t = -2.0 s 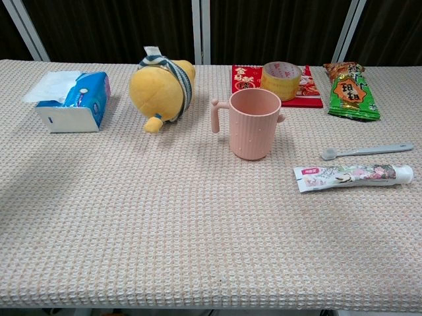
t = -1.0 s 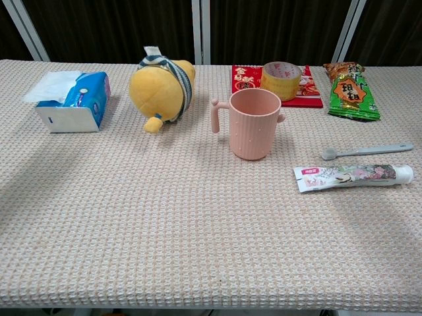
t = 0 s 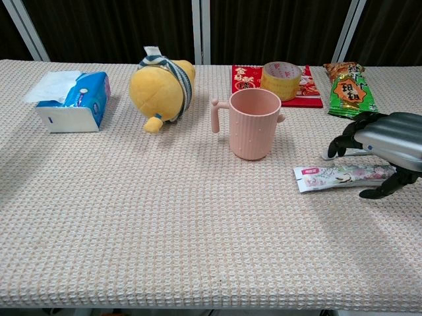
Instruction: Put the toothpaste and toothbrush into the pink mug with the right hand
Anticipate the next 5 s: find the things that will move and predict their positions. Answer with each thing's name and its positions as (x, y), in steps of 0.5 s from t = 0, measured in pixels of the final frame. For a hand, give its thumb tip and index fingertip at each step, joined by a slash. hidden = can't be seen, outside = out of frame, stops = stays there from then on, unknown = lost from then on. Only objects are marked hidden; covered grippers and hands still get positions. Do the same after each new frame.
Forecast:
floral toothpaste tube: (353, 176) (351, 176) (353, 177) (356, 168) (345, 79) (282, 14) (254, 44) (248, 78) (249, 95) (247, 99) (246, 101)
right robot hand: (361, 195)/(331, 156) (341, 193)/(323, 165) (334, 189)/(319, 165) (333, 175)/(322, 151) (325, 77)/(330, 55) (281, 0)/(288, 0) (245, 29)/(255, 15) (241, 66)/(248, 47) (253, 80)/(258, 53) (272, 68)/(275, 26) (333, 94)/(323, 52)

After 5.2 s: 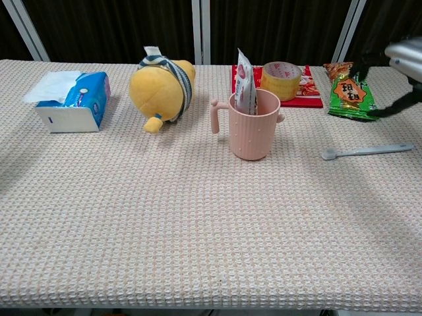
pale gray toothbrush: (367, 151) (367, 151) (366, 150) (366, 150) (367, 146) (367, 111) (339, 41) (294, 26) (278, 38) (271, 67) (266, 108)
right robot hand: (369, 114)/(351, 76) (382, 158)/(371, 140) (367, 155)/(358, 141) (361, 155)/(355, 145) (360, 151)/(359, 141) (361, 117)/(362, 105) (335, 43)/(340, 29) (290, 20)/(298, 9) (276, 32)/(283, 21) (270, 57)/(275, 24) (315, 86)/(326, 26)

